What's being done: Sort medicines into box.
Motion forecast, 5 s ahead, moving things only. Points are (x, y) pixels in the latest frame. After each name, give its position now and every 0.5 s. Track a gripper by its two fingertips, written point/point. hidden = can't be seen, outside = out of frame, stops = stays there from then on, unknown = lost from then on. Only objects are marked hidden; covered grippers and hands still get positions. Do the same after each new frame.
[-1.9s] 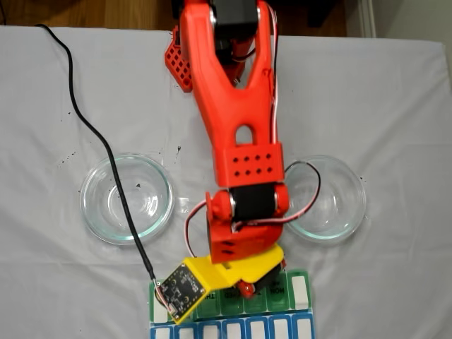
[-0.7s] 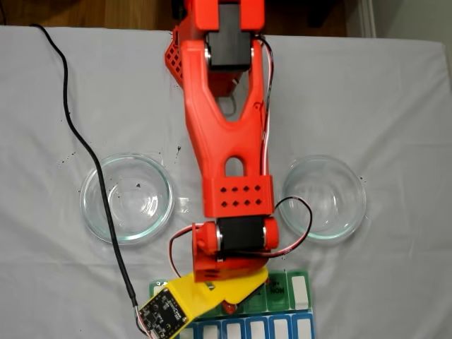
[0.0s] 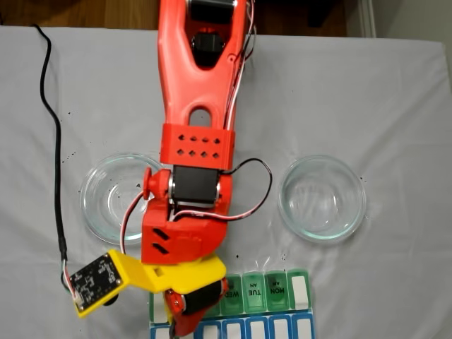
gripper: outside (190, 311)/(190, 311) (191, 286)/(191, 286) (178, 291)/(178, 291) (186, 275)/(186, 275) (177, 298)/(177, 298) (200, 266)/(200, 266) (221, 185)/(221, 185) (216, 156)/(216, 156) (211, 142)/(211, 142) (195, 151)/(192, 155)

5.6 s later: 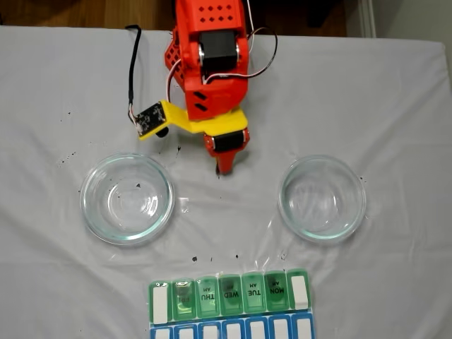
gripper: (217, 166)/(217, 168) (222, 149)/(222, 149) (223, 161)/(227, 165) (221, 146)/(221, 146) (220, 141)/(220, 141) stops

